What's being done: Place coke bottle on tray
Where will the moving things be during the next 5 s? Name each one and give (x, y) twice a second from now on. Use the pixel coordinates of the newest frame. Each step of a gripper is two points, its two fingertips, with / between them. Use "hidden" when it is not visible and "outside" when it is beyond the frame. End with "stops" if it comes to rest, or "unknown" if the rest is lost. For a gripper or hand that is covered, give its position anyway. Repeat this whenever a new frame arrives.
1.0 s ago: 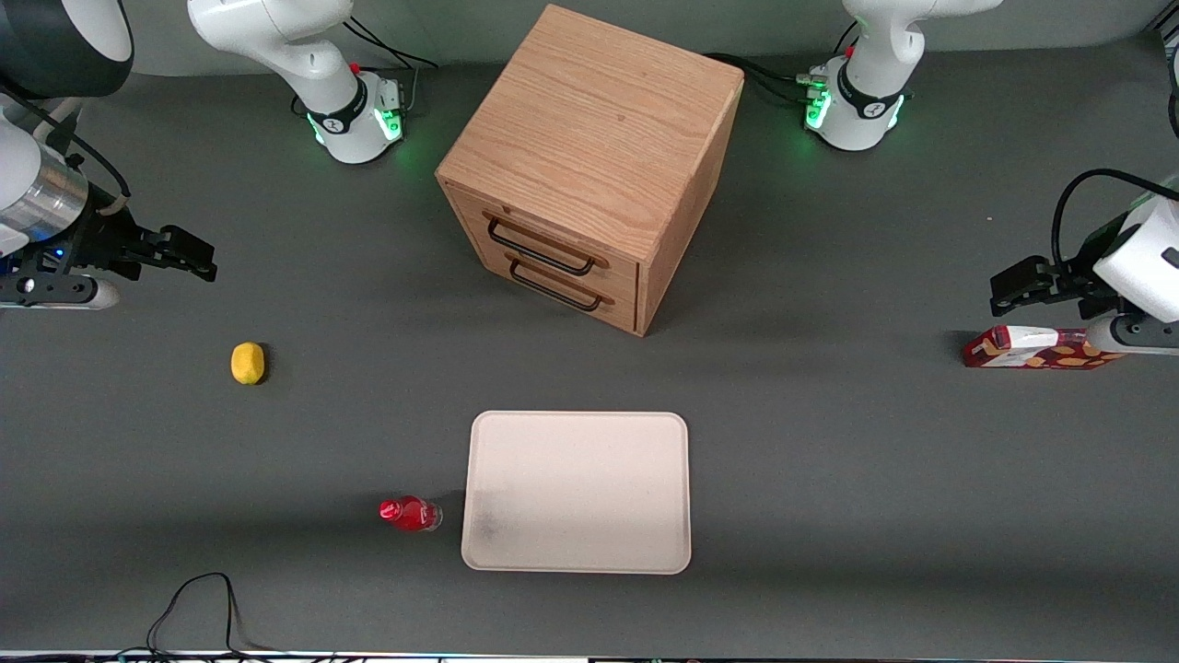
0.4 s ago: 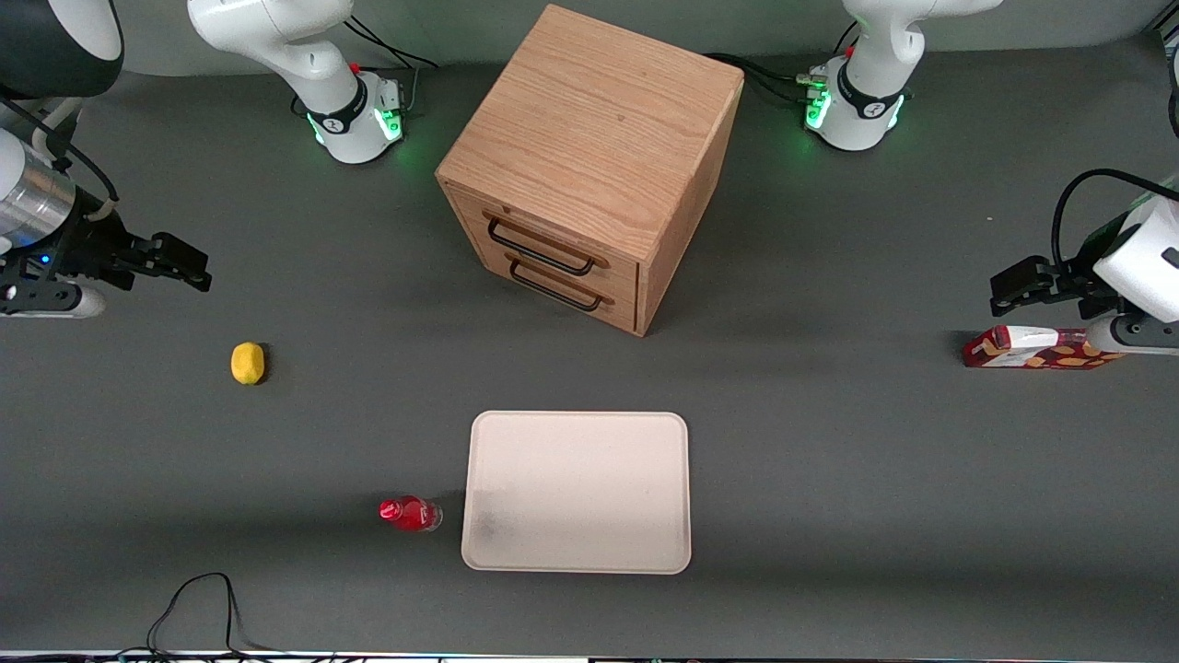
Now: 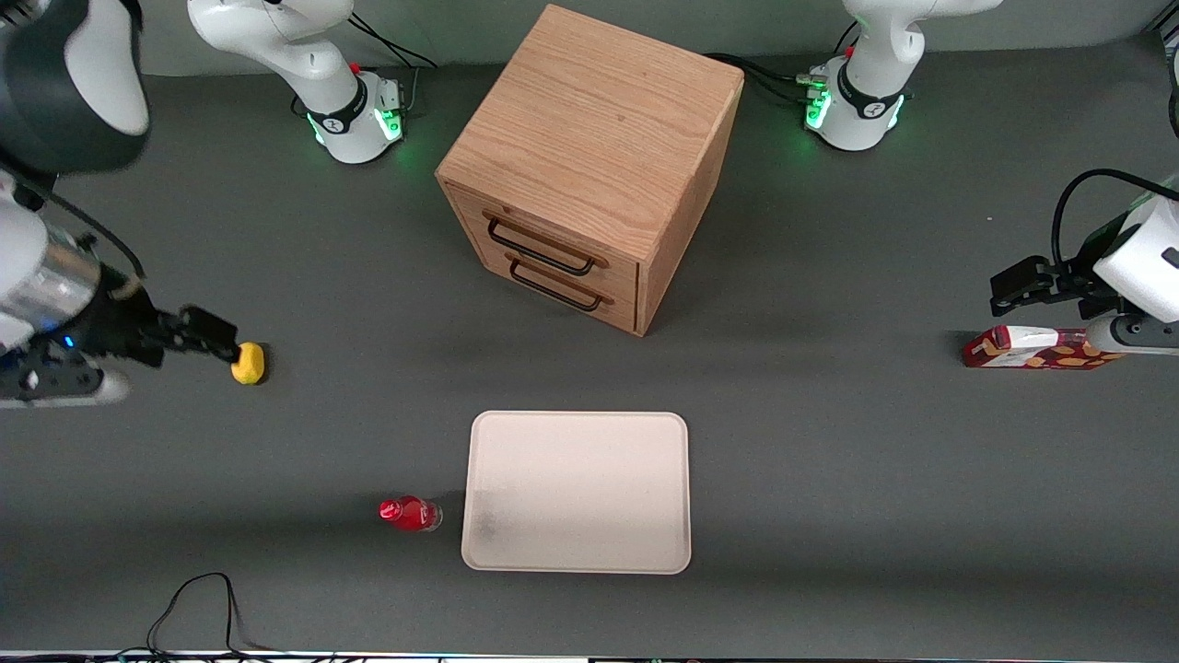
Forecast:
red coke bottle: (409, 512) (409, 512) (409, 512) (409, 512) (410, 511) (416, 508) (400, 501) (479, 497) (488, 521) stops
gripper: (164, 357)/(235, 354) (258, 475)/(325, 473) (334, 517)/(394, 512) (367, 521)/(421, 516) (387, 519)/(416, 516) (393, 511)/(412, 509) (368, 503)/(390, 499) (446, 496)/(468, 490) (466, 519)/(486, 514) (469, 522)/(491, 516) (448, 530)/(505, 515)

